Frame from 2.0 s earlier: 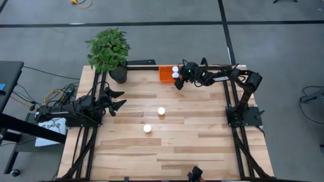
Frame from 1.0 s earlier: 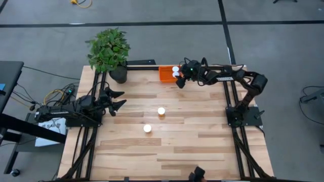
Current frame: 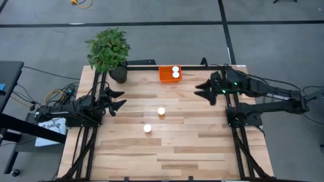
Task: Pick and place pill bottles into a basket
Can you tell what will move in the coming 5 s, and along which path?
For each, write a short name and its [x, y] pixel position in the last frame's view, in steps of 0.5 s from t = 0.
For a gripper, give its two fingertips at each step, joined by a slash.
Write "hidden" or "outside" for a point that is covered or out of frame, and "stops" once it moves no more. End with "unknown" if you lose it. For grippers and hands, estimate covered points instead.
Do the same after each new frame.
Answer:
robot's left gripper: [125, 93]/[127, 100] [124, 92]/[126, 99] [125, 94]/[125, 100] [127, 110]/[126, 117] [131, 120]/[129, 129] [138, 129]/[137, 138] [140, 133]/[139, 141] [141, 130]/[139, 140] [142, 127]/[140, 137] [145, 124]/[144, 133] [148, 122]/[146, 132]
robot's right gripper: [194, 92]/[195, 87] [199, 113]/[198, 106] [196, 112]/[196, 105] [192, 114]/[194, 107] [198, 110]/[200, 104] [204, 109]/[205, 102] [206, 112]/[206, 105] stops

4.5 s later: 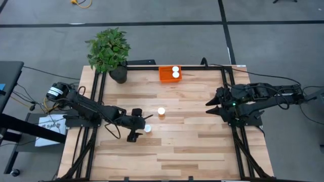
white-capped amber pill bottle: [147, 129] [147, 129] [147, 129] [147, 129] [147, 129] [147, 129] [147, 129] [148, 128] [149, 125] [154, 111] [159, 98]
robot's left gripper: [145, 124]/[144, 133] [148, 122]/[146, 132] [149, 123]/[147, 133] [151, 126]/[149, 135] [151, 124]/[149, 133] [151, 123]/[148, 132] [151, 123]/[148, 132] [150, 125]/[149, 131] [151, 124]/[150, 130] [156, 117]/[155, 124] [161, 100]/[162, 106]

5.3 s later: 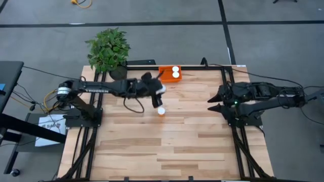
white-capped amber pill bottle: [161, 90] [166, 83] [170, 76] [171, 73] [171, 72] [171, 70] [171, 70] [170, 70] stops
robot's left gripper: [161, 85]/[164, 92] [161, 73]/[164, 78] [167, 71]/[170, 76] [174, 65]/[178, 70] [169, 63]/[174, 67] [168, 65]/[173, 69] [167, 63]/[172, 67] [166, 67]/[171, 70] [167, 67]/[172, 70] stops
robot's right gripper: [208, 109]/[208, 102] [209, 97]/[211, 91] [210, 88]/[213, 83] [211, 85]/[215, 80] stops

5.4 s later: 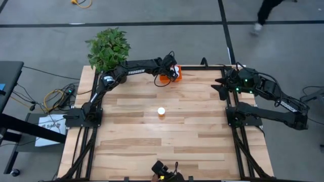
robot's left gripper: [167, 69]/[172, 73] [168, 69]/[172, 72] [168, 69]/[172, 73] [167, 70]/[173, 75] [167, 70]/[173, 74] [163, 72]/[168, 78] [161, 81]/[164, 88] [161, 102]/[163, 110] [162, 107]/[163, 115] [162, 109]/[163, 117] [164, 108]/[165, 116]

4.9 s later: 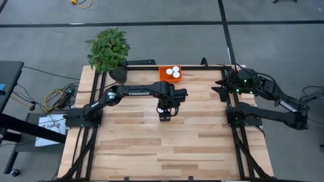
robot's left gripper: [164, 108]/[165, 116] [163, 108]/[164, 117] [162, 108]/[162, 119] [164, 106]/[164, 117] [161, 103]/[162, 115] [151, 104]/[154, 116] [159, 104]/[161, 115] [163, 107]/[165, 118] stops

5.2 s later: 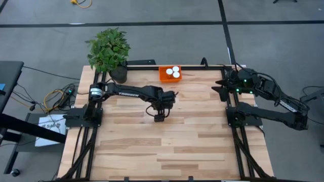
robot's left gripper: [163, 106]/[163, 117] [162, 106]/[162, 117] [162, 107]/[162, 114] [162, 107]/[162, 114] [162, 107]/[163, 113] [163, 99]/[164, 106] [163, 90]/[164, 97] [161, 79]/[163, 85] [163, 77]/[166, 83] [162, 76]/[165, 82] [165, 66]/[169, 72]

